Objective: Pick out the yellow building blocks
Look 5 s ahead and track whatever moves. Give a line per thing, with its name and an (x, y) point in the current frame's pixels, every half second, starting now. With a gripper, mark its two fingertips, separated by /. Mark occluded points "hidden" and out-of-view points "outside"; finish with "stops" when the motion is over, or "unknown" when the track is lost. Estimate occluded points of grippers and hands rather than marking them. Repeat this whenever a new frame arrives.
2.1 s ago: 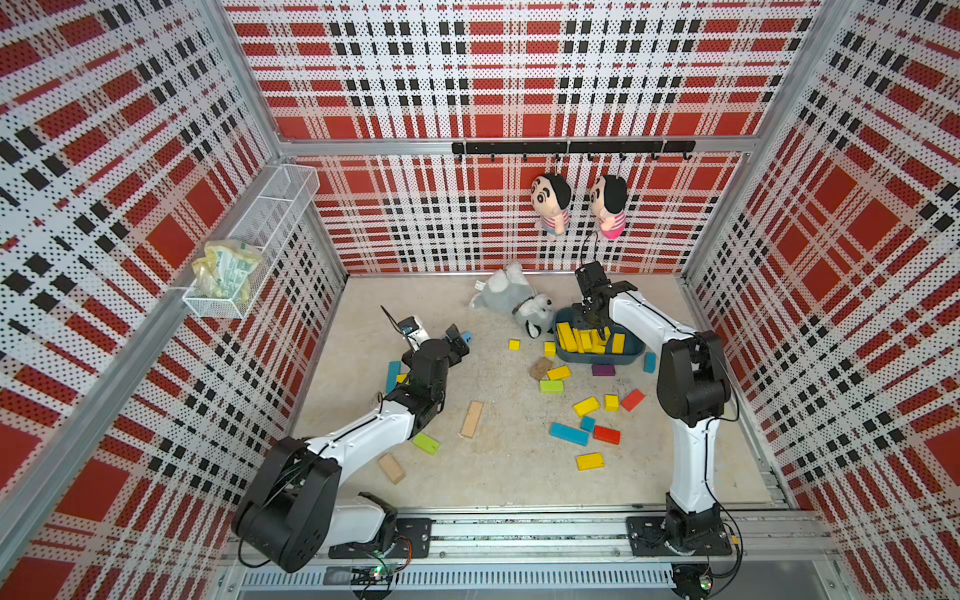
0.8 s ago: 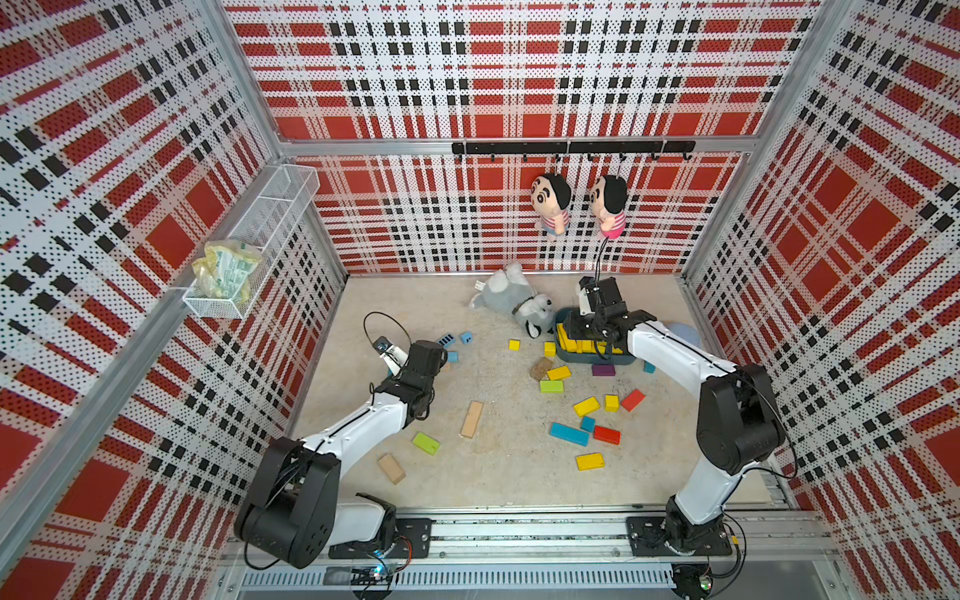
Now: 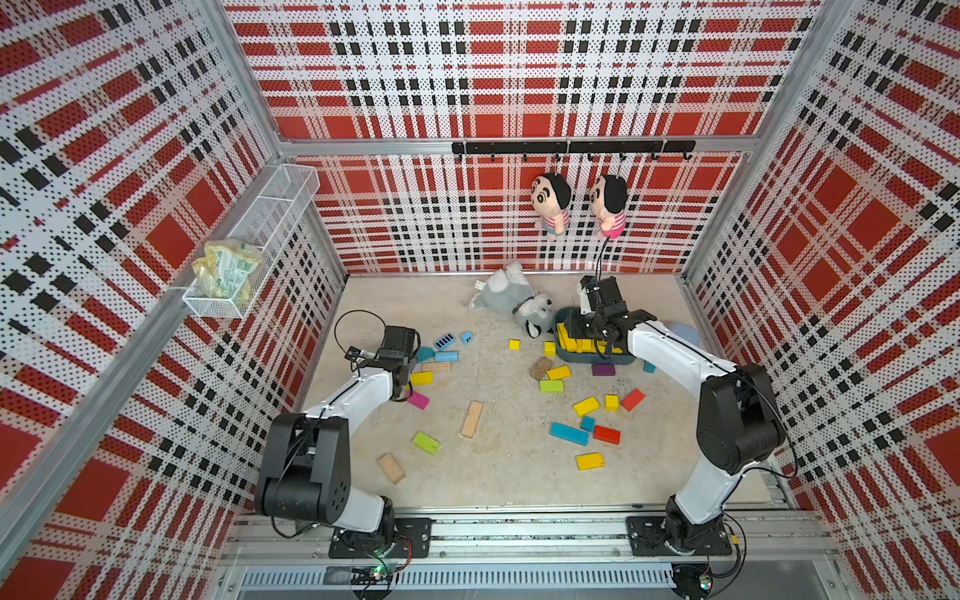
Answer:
robot's left gripper: (387, 387)/(400, 362) (393, 386)/(403, 362) (397, 390)/(406, 368) (400, 387)/(405, 373) (397, 373)/(402, 363) (416, 359)/(425, 352) (454, 374)/(464, 371) (459, 372)/(472, 370) (459, 373)/(470, 371) (509, 333)/(520, 335) (570, 326)/(581, 329)
robot's right gripper: (565, 324)/(576, 324) (563, 321)/(574, 321) (562, 320)/(573, 321) (562, 320)/(573, 321) (563, 320)/(574, 320) (564, 319)/(575, 320) (565, 324)/(577, 325) (568, 324)/(580, 325) (568, 324)/(580, 325) (576, 329)/(587, 330) (607, 328)/(619, 331)

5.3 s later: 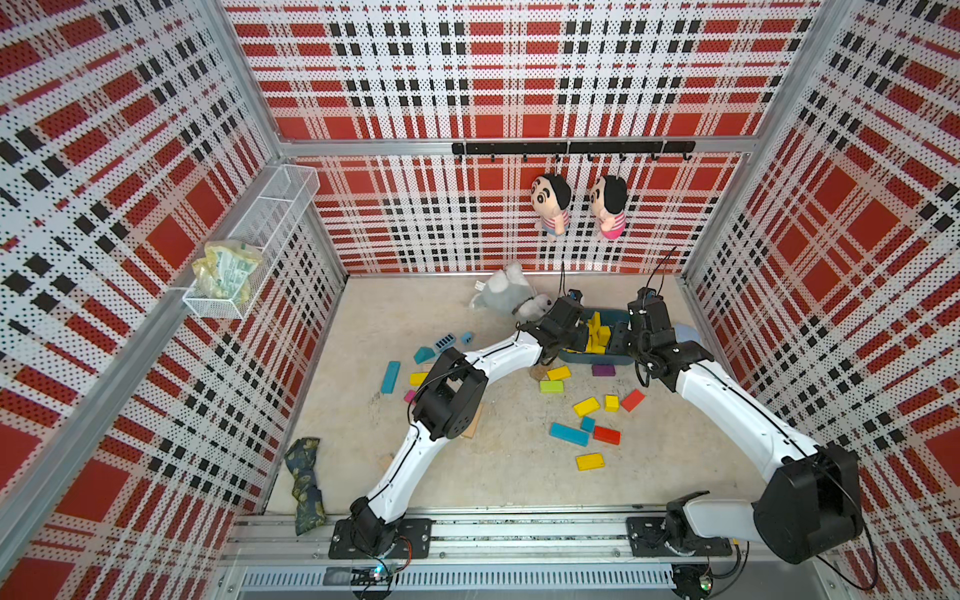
yellow cube: (610, 402) (610, 402) (610, 402) (610, 403) hidden hidden hidden (606, 340) stops
robot's left gripper: (578, 332)/(588, 334) (574, 330)/(593, 334) (553, 309)/(574, 311) (524, 314)/(542, 311) (500, 313)/(519, 307) (424, 307)/(458, 294) (402, 360)/(429, 340) (396, 379)/(410, 357) (408, 378)/(417, 357) (412, 381)/(419, 361) (411, 386)/(417, 364)
robot's right gripper: (615, 331)/(629, 334) (615, 347)/(631, 351) (604, 383)/(622, 388) (604, 397)/(617, 401) (612, 385)/(624, 388) (616, 330)/(627, 333) (605, 339)/(619, 343) (608, 331)/(624, 336) stops

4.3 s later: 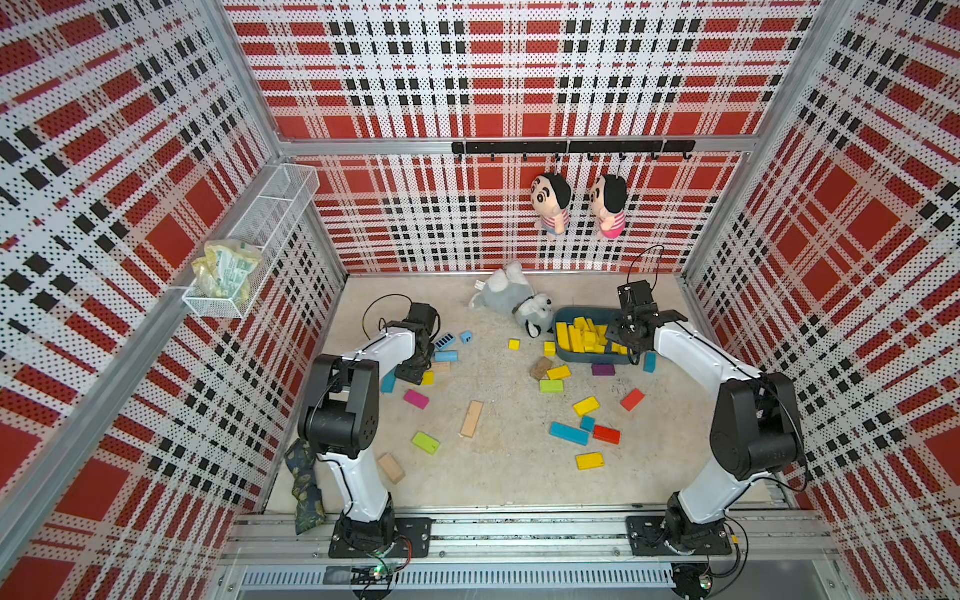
long yellow block: (422, 379) (422, 379) (422, 379) (423, 381) (442, 379) (468, 364) (490, 352) (495, 350) (500, 348) (532, 338) (560, 334)
robot's left gripper: (411, 380)/(419, 360) (412, 382)/(418, 361) (412, 387)/(417, 369) (414, 388)/(417, 376) (431, 375)/(438, 366) (466, 355)/(473, 347) (482, 347)/(488, 339) (484, 345)/(490, 338) (484, 340)/(489, 333) (469, 333)/(488, 311) (469, 336)/(488, 316)
robot's right gripper: (614, 331)/(629, 337) (615, 332)/(629, 338) (615, 334)/(630, 339) (617, 335)/(632, 341) (601, 333)/(615, 337) (528, 345)/(540, 342) (497, 349)/(508, 345) (490, 350)/(497, 347) (487, 344)/(490, 343) (530, 341)/(535, 340) (566, 335)/(571, 336)

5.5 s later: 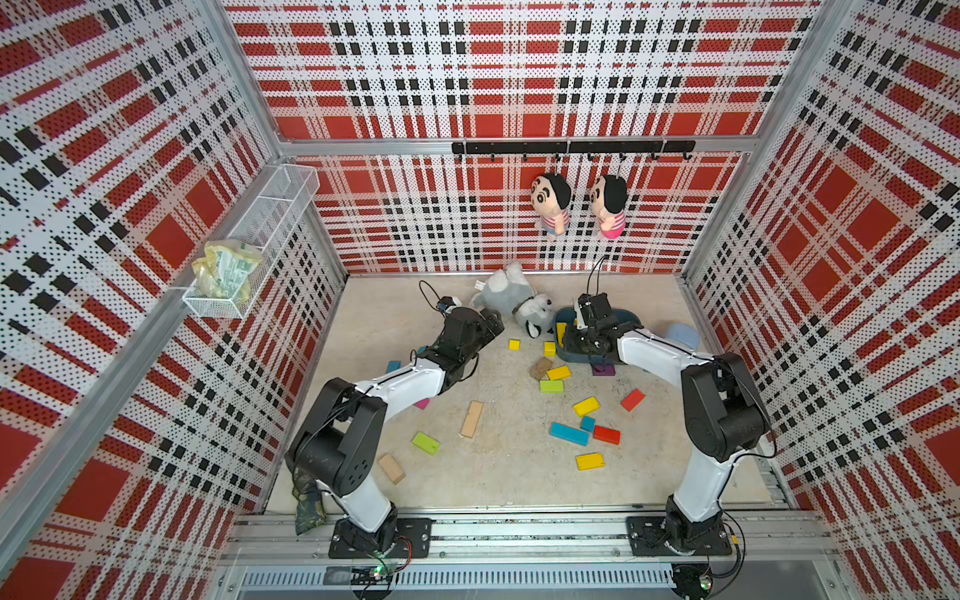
small yellow cube: (514, 345) (514, 345) (514, 345) hidden hidden hidden hidden hidden (579, 343) (579, 343) hidden
robot's left gripper: (478, 331)/(499, 314) (501, 326)/(525, 321) (504, 335)/(524, 335) (507, 342)/(525, 343) (509, 342)/(522, 343) (507, 343)/(517, 345) (555, 314)/(567, 315) (573, 332)/(585, 334) (569, 326)/(587, 328) (515, 314)/(534, 310) (493, 327)/(513, 321)
robot's right gripper: (564, 340)/(573, 341) (575, 331)/(590, 333) (585, 333)/(600, 335) (586, 332)/(601, 334) (587, 333)/(602, 335) (592, 334)/(607, 336) (598, 333)/(614, 335) (609, 334)/(625, 338) (606, 337)/(622, 340) (577, 376)/(596, 376) (577, 383)/(602, 394)

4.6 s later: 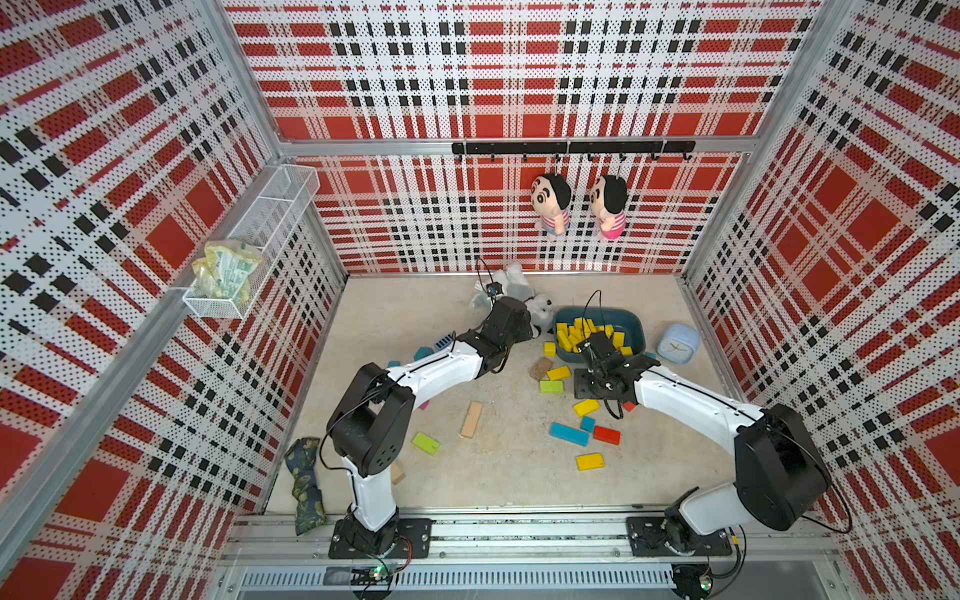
yellow rectangular block: (586, 405) (586, 405) (586, 405) (585, 406) hidden (607, 340) (615, 346) stops
robot's left gripper: (509, 322)/(527, 317) (488, 331)/(508, 325) (479, 337)/(500, 330) (475, 337)/(496, 328) (469, 336)/(490, 326) (479, 325)/(500, 316) (515, 323)/(537, 320) (515, 325)/(536, 322) (492, 337)/(514, 332) (470, 350)/(492, 343) (460, 360)/(482, 352)
robot's right gripper: (576, 386)/(598, 386) (579, 384)/(602, 399) (582, 393)/(599, 411) (586, 400)/(593, 408) (597, 342)/(606, 350) (608, 325)/(618, 328) (613, 334)/(625, 339) (610, 330)/(628, 338) (569, 378)/(591, 377) (597, 416)/(620, 434) (596, 433)/(609, 459)

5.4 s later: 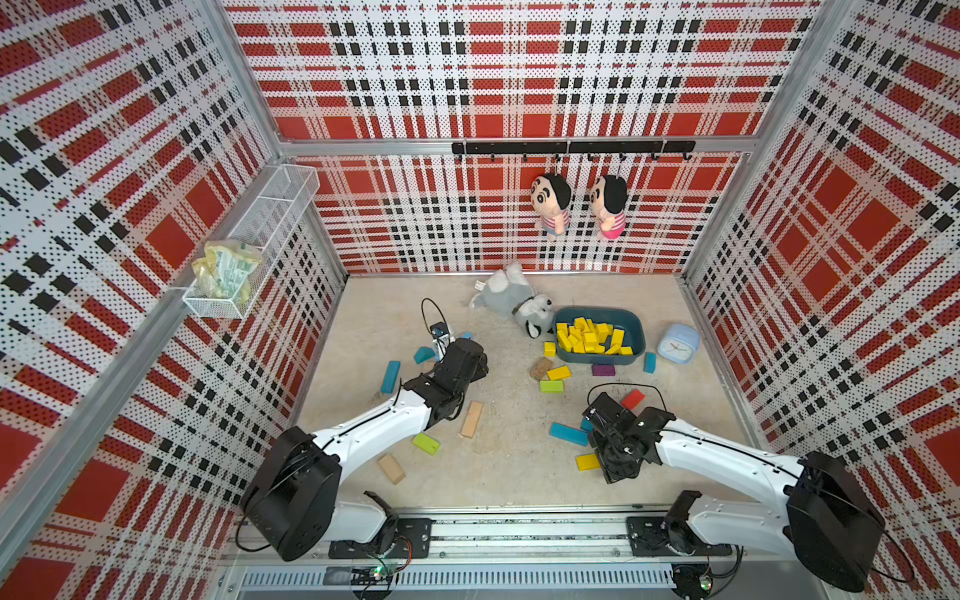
wide yellow block: (590, 460) (590, 460) (595, 418) (613, 355) (611, 338) stops
robot's left gripper: (456, 361)/(477, 351) (454, 363)/(475, 353) (458, 360)/(479, 351) (460, 349)/(480, 339) (474, 342)/(495, 333) (514, 340)/(536, 338) (533, 347)/(554, 347) (538, 348)/(558, 349) (540, 347)/(559, 349) (541, 348)/(551, 349) (542, 322)/(553, 323)
robot's right gripper: (595, 448)/(606, 473) (590, 454)/(596, 467) (600, 408)/(606, 419) (618, 333)/(627, 340) (609, 327)/(620, 330) (608, 326)/(626, 331) (621, 320)/(641, 326) (623, 327)/(642, 333) stops

